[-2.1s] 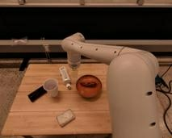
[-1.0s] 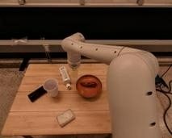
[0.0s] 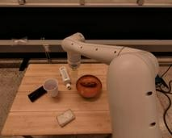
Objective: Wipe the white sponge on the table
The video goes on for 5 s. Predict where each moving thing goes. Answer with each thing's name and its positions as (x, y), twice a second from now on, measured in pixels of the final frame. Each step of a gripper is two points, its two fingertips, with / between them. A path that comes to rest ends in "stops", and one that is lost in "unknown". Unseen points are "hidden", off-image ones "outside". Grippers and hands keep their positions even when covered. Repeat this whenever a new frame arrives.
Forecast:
white sponge: (66, 118) (66, 118) (66, 118) (66, 118) (66, 118) (66, 118) (66, 118) (66, 118) (66, 118) (67, 115) (72, 108)
robot's right gripper: (73, 69)/(75, 83) (73, 69)/(75, 83) (72, 71)/(75, 86) (66, 80)/(72, 97) (67, 92)/(74, 109) (64, 100)/(72, 117) (63, 104)/(71, 122) (64, 108)/(71, 126) (66, 115)/(70, 124) (68, 118)/(68, 119) (73, 109)/(74, 110)

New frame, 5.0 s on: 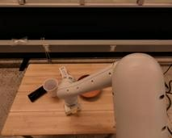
white sponge: (72, 108) (72, 108) (70, 110) (71, 111) (71, 111) (71, 111) (71, 110) (69, 112) (66, 115) (62, 115) (60, 114)
robot's right gripper: (73, 109)/(74, 110) (73, 104)/(75, 112) (69, 101)/(74, 117) (68, 101)/(74, 117) (70, 100)/(75, 116) (72, 102)/(75, 113) (73, 106)/(74, 108) (71, 106)/(71, 107) (67, 109)/(67, 110) (61, 111)/(62, 112) (59, 109)/(60, 110)

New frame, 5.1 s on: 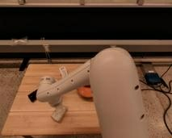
white sponge: (59, 114) (63, 108) (70, 108) (74, 112) (72, 118) (67, 122) (62, 120) (58, 116) (61, 110) (62, 108) (62, 107)
robot's right gripper: (60, 107)/(61, 108) (65, 101)/(65, 102) (73, 101)/(73, 102) (79, 105)/(79, 106) (76, 110)/(76, 112) (68, 114)/(69, 115) (62, 112)/(63, 113) (60, 108)/(61, 110) (64, 101)/(65, 106) (64, 94)/(68, 109) (63, 94)/(69, 110)

